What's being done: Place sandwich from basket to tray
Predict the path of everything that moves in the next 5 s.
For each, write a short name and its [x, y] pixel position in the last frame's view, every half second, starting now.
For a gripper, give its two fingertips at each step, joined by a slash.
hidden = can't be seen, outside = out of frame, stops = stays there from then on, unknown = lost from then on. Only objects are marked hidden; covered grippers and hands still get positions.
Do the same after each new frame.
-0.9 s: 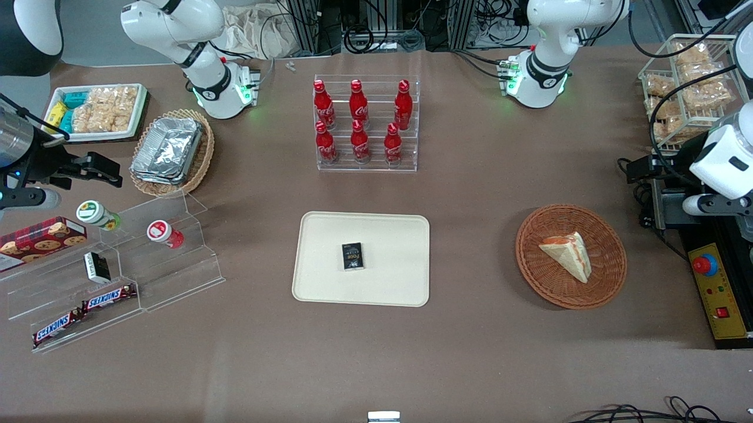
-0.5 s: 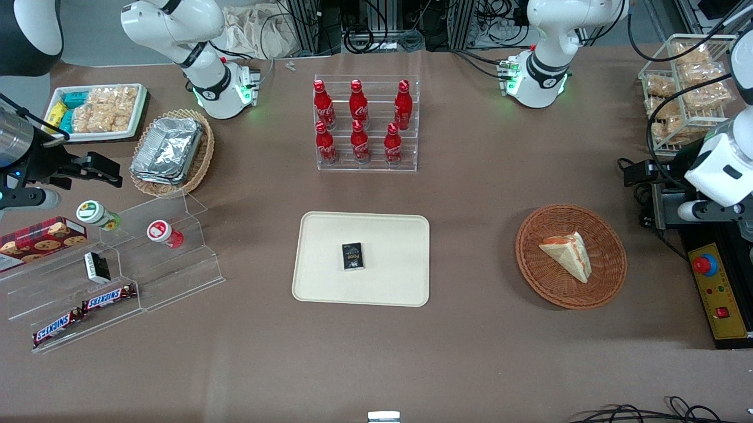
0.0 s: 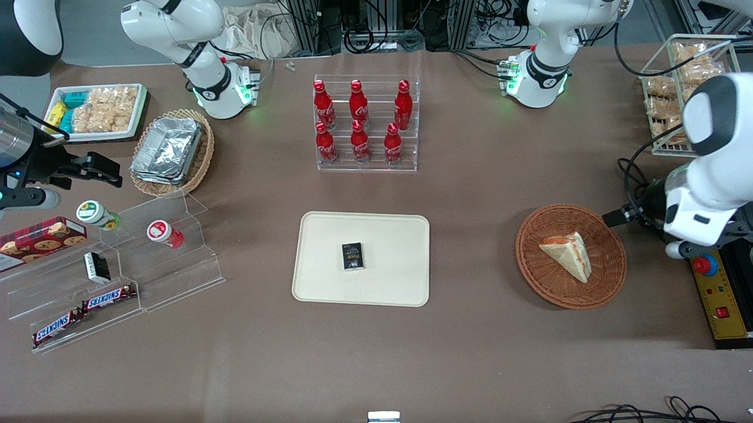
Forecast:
triangular sandwich: [568, 254] [568, 254] [568, 254] [568, 254] [574, 259] [582, 252] [522, 247] hidden hidden hidden [409, 267]
gripper: [609, 225]/[646, 210] [586, 247]/[608, 222] [575, 258]/[594, 234] [566, 260]/[583, 236] [572, 263]/[577, 252] [581, 254]/[586, 247] [522, 242]/[529, 238] [436, 248]/[444, 247] [415, 260]/[423, 259] [404, 262]/[415, 261] [407, 267]/[441, 264]

